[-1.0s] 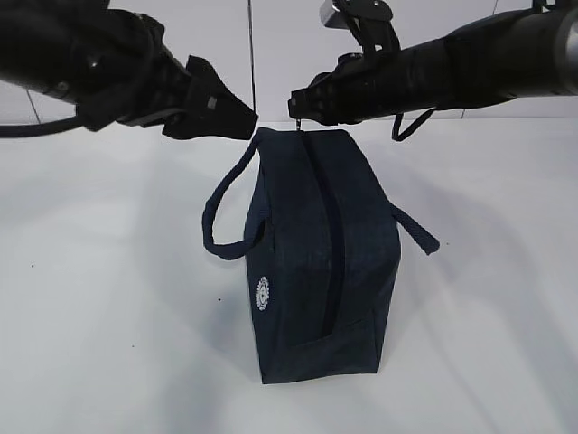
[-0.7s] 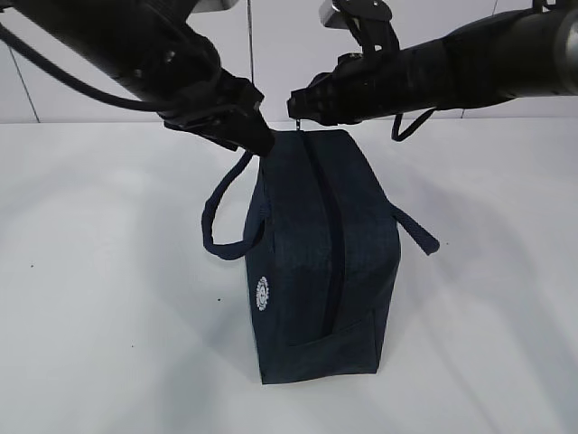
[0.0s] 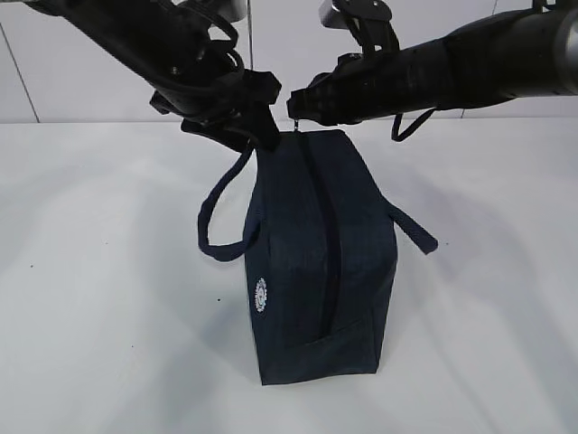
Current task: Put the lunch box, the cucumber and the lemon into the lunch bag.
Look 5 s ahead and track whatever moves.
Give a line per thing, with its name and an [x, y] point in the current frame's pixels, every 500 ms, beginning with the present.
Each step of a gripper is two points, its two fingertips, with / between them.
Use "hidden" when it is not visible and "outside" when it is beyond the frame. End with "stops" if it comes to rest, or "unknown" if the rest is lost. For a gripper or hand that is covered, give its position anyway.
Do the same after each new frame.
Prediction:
navy lunch bag: [318, 257] [317, 258] [311, 256] [292, 243] [274, 227] [254, 216] [243, 219] [242, 216] [266, 195] [259, 194] [251, 197]
robot's left gripper: [251, 144]/[275, 143] [262, 159]/[283, 155] [272, 157]/[274, 156] [267, 150]/[269, 150] [264, 137]/[266, 137] [261, 117]/[263, 117] [259, 109]/[261, 110] [259, 108]/[260, 109] [281, 86]/[282, 86] [233, 96]/[234, 95] [194, 120]/[218, 103]
robot's right gripper: [293, 112]/[293, 112] [293, 112]/[293, 112] [293, 112]/[293, 112] [298, 91]/[298, 91] [303, 88]/[303, 88] [303, 83]/[303, 83] [302, 81]/[303, 81] [311, 47]/[336, 51] outside outside outside

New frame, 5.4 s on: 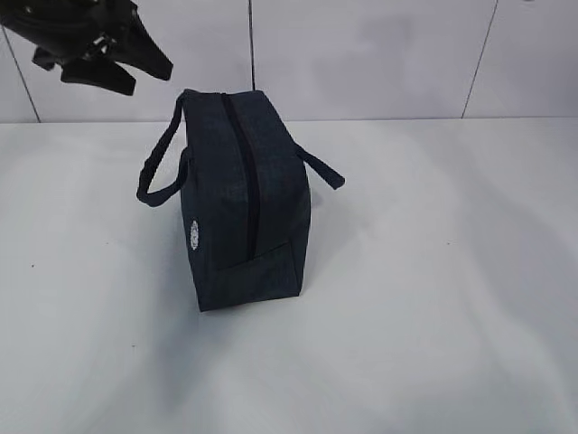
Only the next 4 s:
robot's left gripper: [142, 89]/[171, 76] outside outside stops

